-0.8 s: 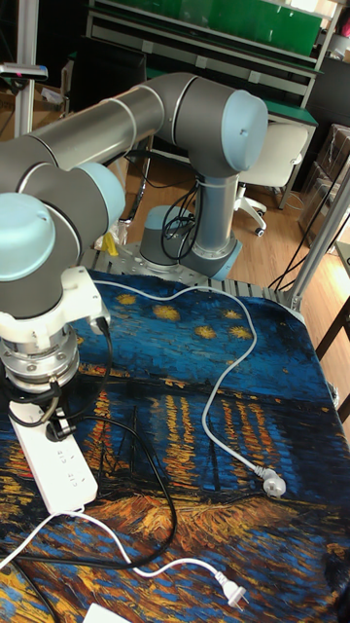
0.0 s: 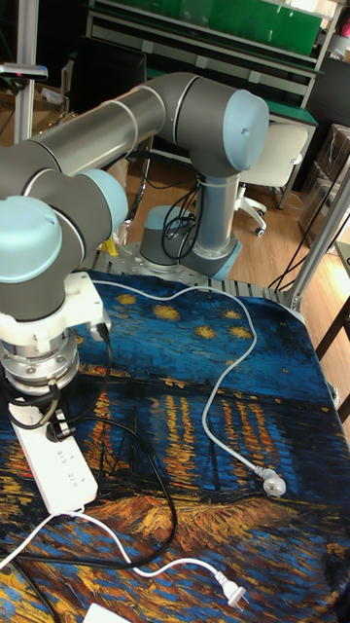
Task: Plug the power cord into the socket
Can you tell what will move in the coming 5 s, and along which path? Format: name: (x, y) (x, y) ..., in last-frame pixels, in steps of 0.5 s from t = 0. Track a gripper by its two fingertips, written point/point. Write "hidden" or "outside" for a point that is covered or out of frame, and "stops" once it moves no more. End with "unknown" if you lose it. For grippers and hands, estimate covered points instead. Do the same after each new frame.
black plug with cord: (59, 431) (55, 435) (51, 439) (49, 442) stops
white power strip: (52, 452) (49, 458) (45, 464) (43, 467) stops
white cord with two-pin plug: (128, 560) (128, 563) (127, 567) stops
black two-finger gripper: (64, 439)/(58, 424) (63, 440)/(56, 424) (61, 442)/(55, 424) (55, 444)/(52, 426) (43, 445)/(48, 429) (35, 437)/(45, 424) (31, 421)/(44, 413) (34, 416)/(53, 410) (37, 411)/(63, 407) (49, 413)/(80, 412) (77, 425)/(108, 429)

